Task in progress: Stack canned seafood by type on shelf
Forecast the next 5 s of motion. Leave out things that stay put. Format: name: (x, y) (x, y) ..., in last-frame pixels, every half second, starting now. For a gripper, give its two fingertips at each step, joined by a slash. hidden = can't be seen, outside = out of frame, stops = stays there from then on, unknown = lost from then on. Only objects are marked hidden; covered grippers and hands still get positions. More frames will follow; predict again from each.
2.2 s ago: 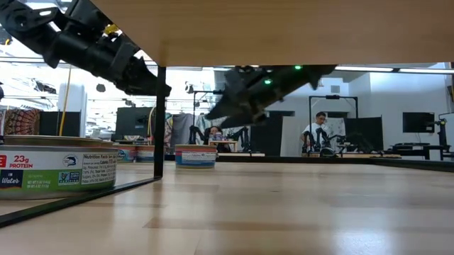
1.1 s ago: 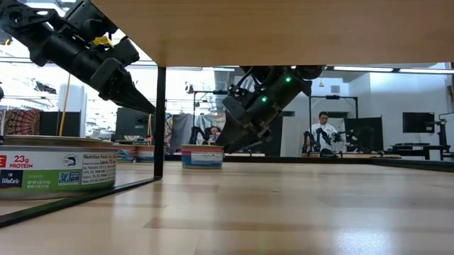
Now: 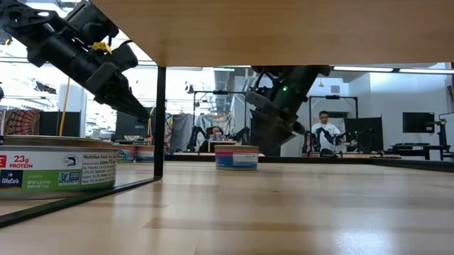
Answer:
blue and pink seafood can: (237, 158) (277, 158) (277, 158) (278, 158) (285, 157) (309, 149) (309, 149) (308, 149) (305, 149) (304, 149) (303, 120)
robot's left gripper: (147, 116)/(147, 115) (145, 119)/(145, 117) (144, 120)/(143, 118) (142, 121)/(142, 121) (139, 123)/(140, 124) (138, 125)/(138, 125) (140, 123)/(140, 123) (141, 122)/(142, 121) (140, 123)/(141, 122) (139, 125)/(139, 124) (149, 113)/(148, 111)
robot's right gripper: (254, 159)/(268, 162) (282, 142)/(295, 145) (295, 141)/(310, 149) (282, 151)/(298, 161) (293, 157)/(295, 158) (310, 163)/(311, 164) (319, 132)/(325, 136) (296, 129)/(310, 137) (285, 144)/(302, 145) (292, 151)/(302, 150) (295, 119)/(298, 116)

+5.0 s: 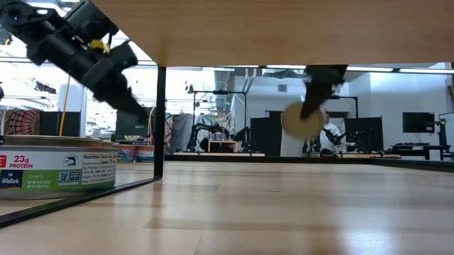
blue and pink seafood can: (303, 120) (308, 65) hidden hidden hidden hidden hidden hidden hidden hidden hidden
robot's left gripper: (149, 113)/(148, 111) (186, 37)/(185, 33) outside outside outside outside outside outside outside outside outside
robot's right gripper: (295, 119)/(298, 116) (302, 56)/(298, 50) (291, 17)/(288, 13) outside outside outside outside (327, 33)/(324, 39) (323, 40)/(327, 48) stops

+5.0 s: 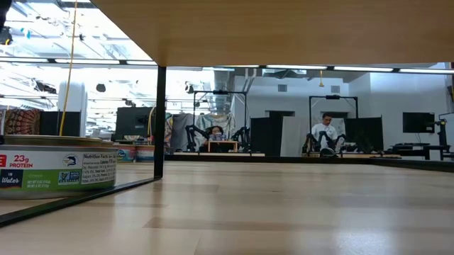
robot's right gripper: (324, 38)/(330, 49) outside/(332, 5) outside outside outside outside outside outside stops

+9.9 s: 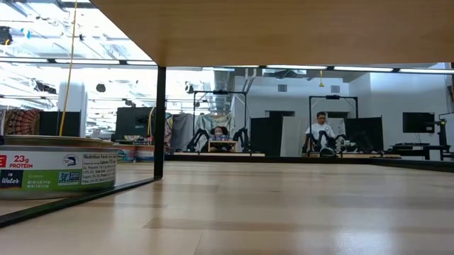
blue and pink seafood can: (121, 154) (121, 154) (121, 154) (121, 154) (124, 154) (136, 154) (147, 151) (154, 145) stops
robot's left gripper: outside (163, 63)/(169, 62) (140, 115)/(147, 118) (122, 134)/(128, 139) (129, 150)/(133, 155) (145, 147)/(145, 152) (143, 151)/(143, 151) (141, 144)/(141, 144) (157, 109)/(156, 113) (165, 118)/(151, 123) (165, 127)/(150, 130)
robot's right gripper: outside (289, 11)/(289, 33) (259, 63)/(261, 81) (264, 52)/(266, 69) (265, 49)/(265, 66) (264, 48)/(265, 66) (264, 48)/(265, 66) (264, 48)/(265, 66) (266, 60)/(266, 78) (264, 60)/(265, 79) (261, 58)/(263, 75)

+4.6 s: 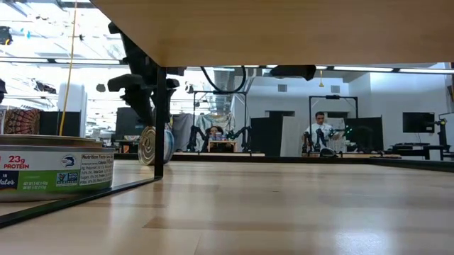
blue and pink seafood can: (156, 146) (153, 146) (150, 145) (183, 88) hidden hidden hidden hidden hidden hidden hidden
robot's left gripper: (165, 120)/(150, 124) (164, 132)/(149, 135) (160, 137)/(150, 138) (181, 95)/(176, 95) (221, 22)/(221, 13) outside outside outside outside outside outside
robot's right gripper: (264, 59)/(265, 78) (262, 58)/(263, 75) (262, 60)/(264, 76) (267, 55)/(266, 72) (264, 35)/(262, 51) outside/(259, 27) outside outside outside outside outside

